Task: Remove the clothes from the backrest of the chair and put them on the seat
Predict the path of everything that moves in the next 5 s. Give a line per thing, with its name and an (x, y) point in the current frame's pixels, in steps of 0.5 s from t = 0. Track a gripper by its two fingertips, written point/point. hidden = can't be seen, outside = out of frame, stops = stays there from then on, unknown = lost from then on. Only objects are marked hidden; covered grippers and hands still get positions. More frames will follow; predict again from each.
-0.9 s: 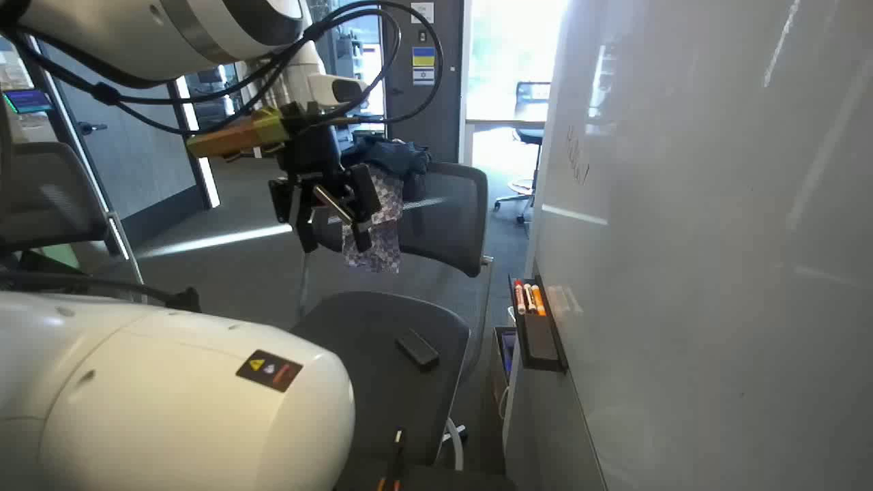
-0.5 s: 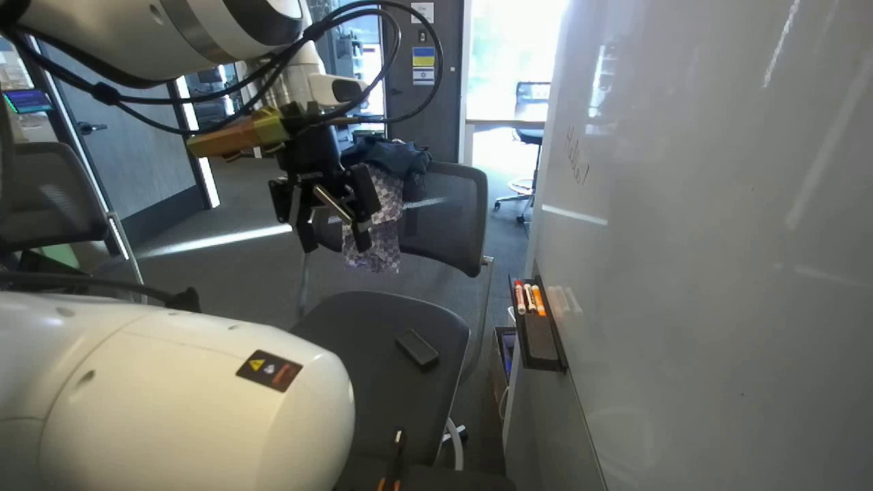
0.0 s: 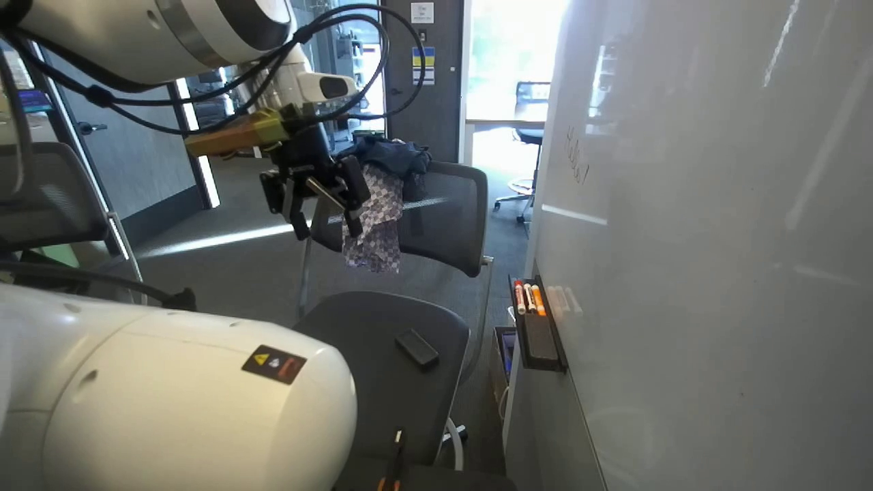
dark navy garment: (386, 155) (386, 155) (386, 155) (386, 156) (389, 161) (392, 166) (390, 168) (387, 167) (400, 139) (412, 111) (359, 181)
purple patterned cloth: (371, 218) (371, 218) (371, 218) (371, 218) (371, 220) (371, 222) (369, 219) (366, 216) (372, 228) (379, 239) (383, 283)
gripper: (359, 233)/(310, 237) (358, 176)/(316, 190) (386, 138)/(354, 160) (393, 144)/(366, 165) (407, 159)/(383, 179) (411, 174)/(398, 183) (399, 180)/(398, 182) (398, 149)/(396, 150) (397, 69)/(395, 71) (402, 4)/(399, 5) (360, 85)/(357, 86)

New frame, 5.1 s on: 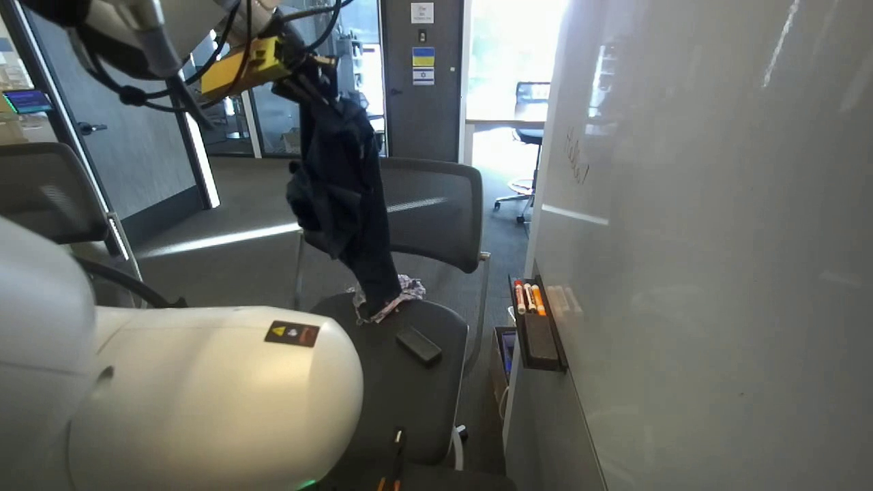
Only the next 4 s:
dark navy garment: (344, 202) (294, 262) (309, 296) (315, 313) (319, 323) stops
gripper: (341, 112)/(339, 113) (298, 197)/(295, 198) (299, 256)/(296, 257) (309, 273)/(306, 274) (304, 300)/(302, 301) (326, 314)/(321, 314) (348, 292)/(322, 292) (368, 234)/(329, 235) (372, 198)/(330, 197)

